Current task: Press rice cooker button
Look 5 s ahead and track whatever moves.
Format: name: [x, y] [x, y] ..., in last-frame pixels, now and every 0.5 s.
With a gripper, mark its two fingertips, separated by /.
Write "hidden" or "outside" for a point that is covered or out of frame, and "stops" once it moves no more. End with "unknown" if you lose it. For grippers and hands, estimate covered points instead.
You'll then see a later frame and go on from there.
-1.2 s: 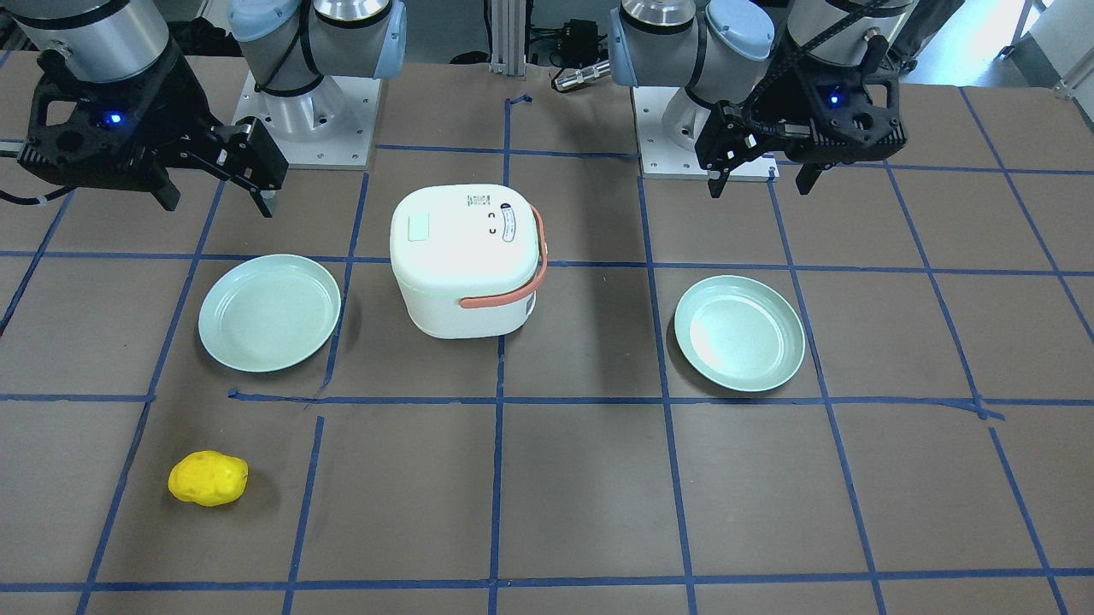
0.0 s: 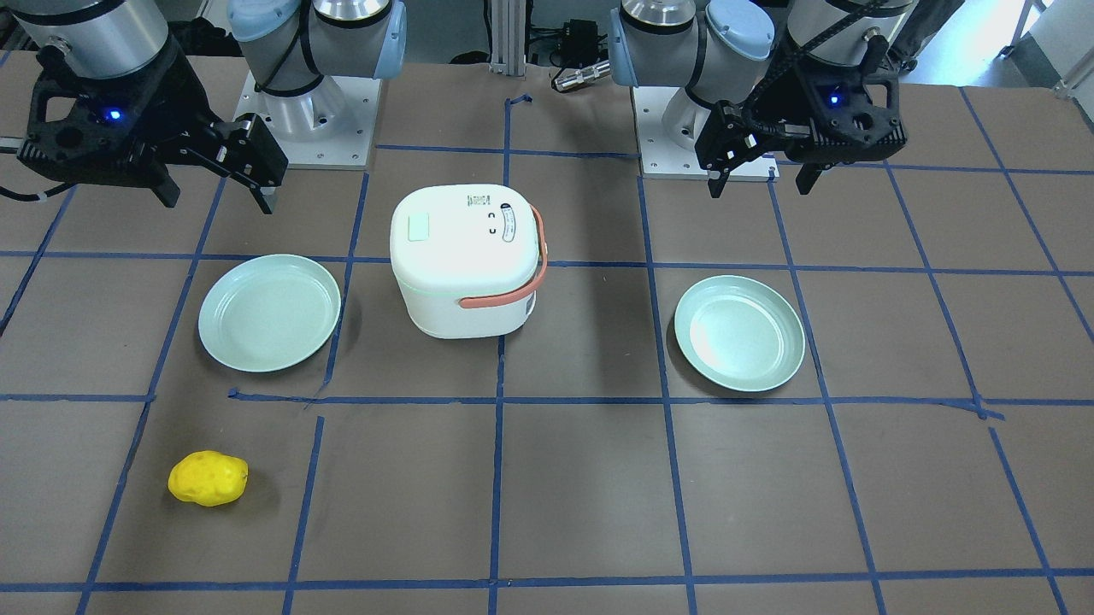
robot's right gripper: [267, 207]/[178, 200] [267, 207]/[178, 199] [283, 204]/[201, 200] [322, 198]/[268, 198] [361, 190]/[361, 190] [388, 191]/[388, 191] [400, 203]/[400, 203] [414, 213]/[414, 213] [416, 221]/[416, 221] [416, 228]/[416, 228] [414, 230]/[414, 230]

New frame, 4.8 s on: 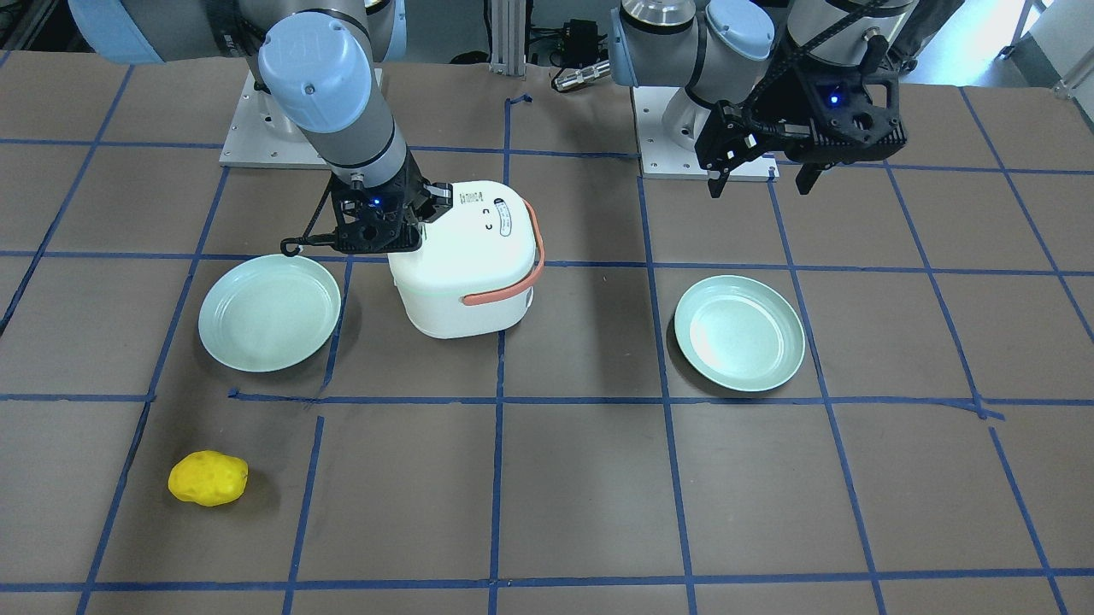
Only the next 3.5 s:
robot's right gripper: [415, 230]/[415, 230] [414, 222]/[412, 222] [429, 182]/[361, 184] [381, 181]/[292, 180] [279, 204]/[184, 202] [227, 220]/[133, 214] [231, 218]/[135, 210] [247, 215]/[151, 209]

